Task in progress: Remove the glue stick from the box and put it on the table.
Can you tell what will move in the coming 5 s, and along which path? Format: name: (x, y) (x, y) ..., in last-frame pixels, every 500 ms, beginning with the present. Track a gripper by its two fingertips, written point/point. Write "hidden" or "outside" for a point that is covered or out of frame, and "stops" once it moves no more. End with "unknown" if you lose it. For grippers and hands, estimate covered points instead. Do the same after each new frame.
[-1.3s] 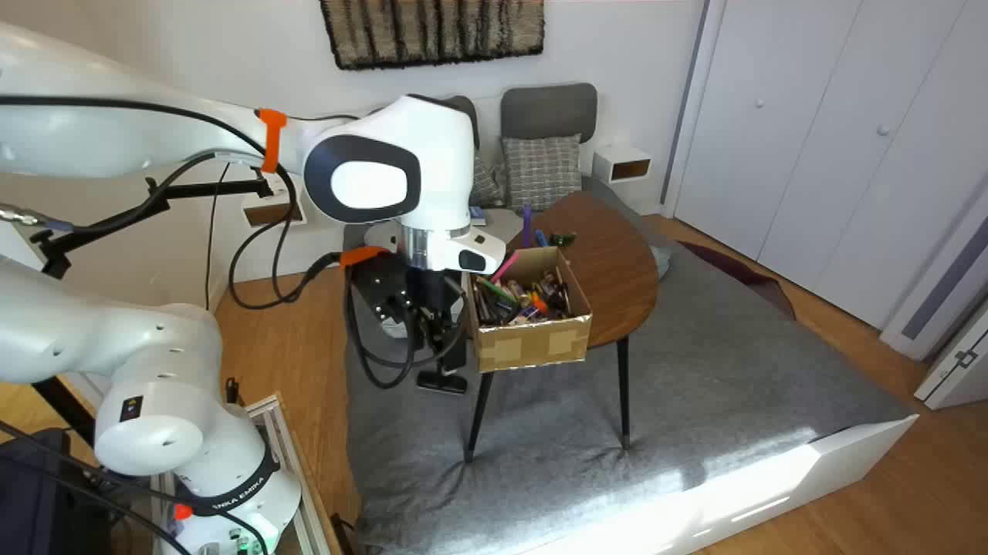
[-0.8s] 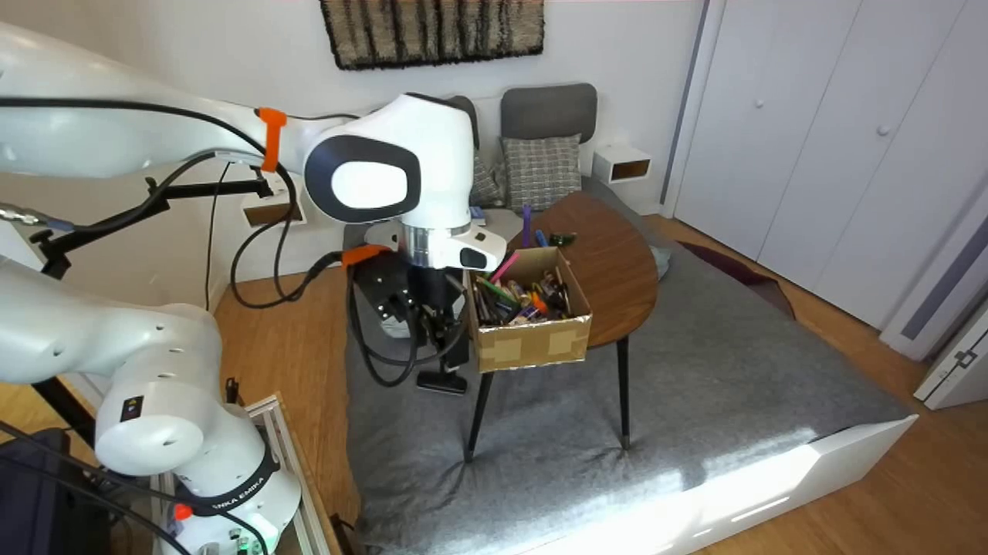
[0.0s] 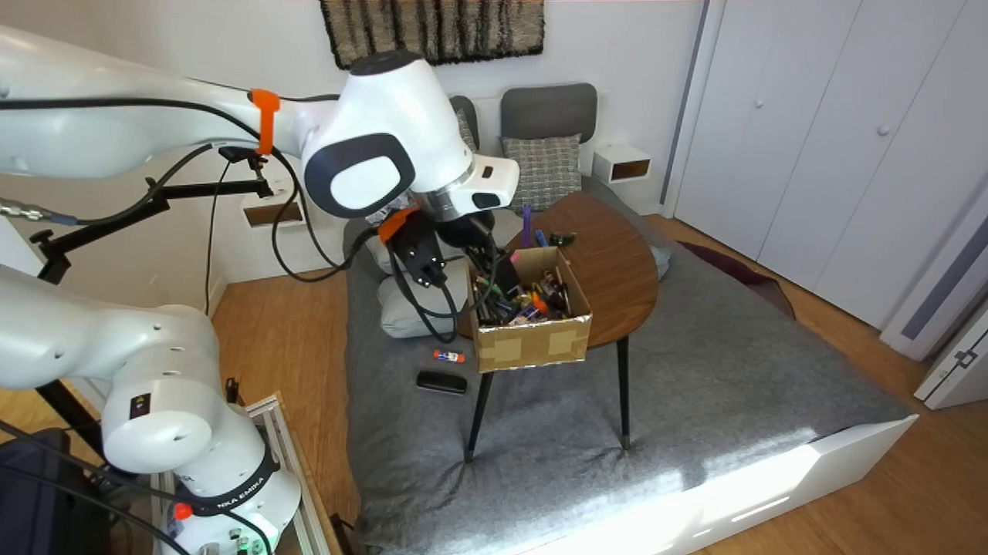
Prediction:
glue stick with orange cap: (523, 316) (523, 316) (523, 316) (523, 316) (523, 316) (523, 316) (523, 316) (523, 316) (525, 317) (525, 316) (533, 281)
gripper: (513, 297)/(486, 270) (519, 283)/(492, 256) (515, 290)/(489, 263) (519, 290)/(493, 265) (530, 303)/(505, 281) (531, 317)/(515, 303) (535, 322)/(521, 310) (532, 323)/(522, 316) (530, 326)/(522, 320) (531, 322)/(524, 316) (545, 285)/(538, 280)

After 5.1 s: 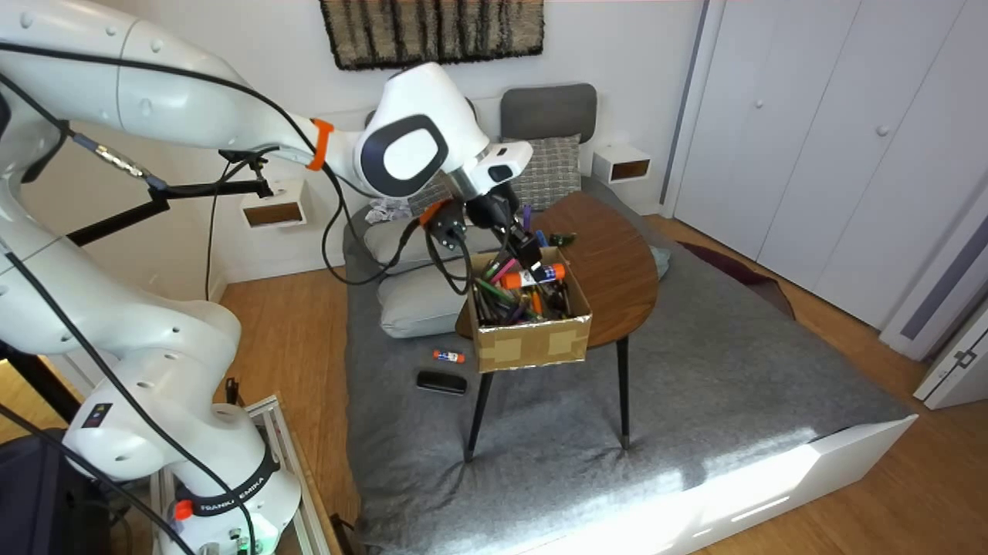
glue stick with orange cap: (534, 276) (514, 257) (494, 238) (476, 220) (476, 221) (478, 222) (493, 228) (500, 231) stops
gripper: (542, 278)/(535, 273) (502, 230)/(496, 224) (505, 224)/(499, 217) (483, 227)/(478, 221) (473, 231)/(471, 225) (480, 231)/(480, 224) (496, 240)/(498, 233) (498, 242)/(502, 237) stops

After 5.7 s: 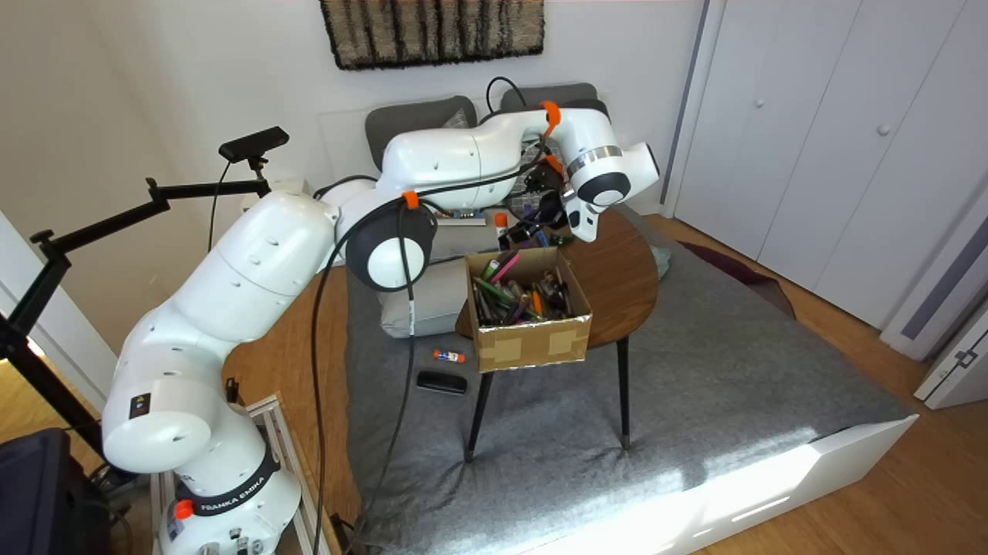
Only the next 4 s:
gripper: (501, 245)/(506, 240) (501, 247)/(506, 242) (499, 252)/(503, 247) (498, 253)/(502, 247) (499, 257)/(507, 246) (503, 260)/(514, 246) (516, 256)/(527, 242) (532, 230)/(543, 215) (528, 170)/(533, 160)

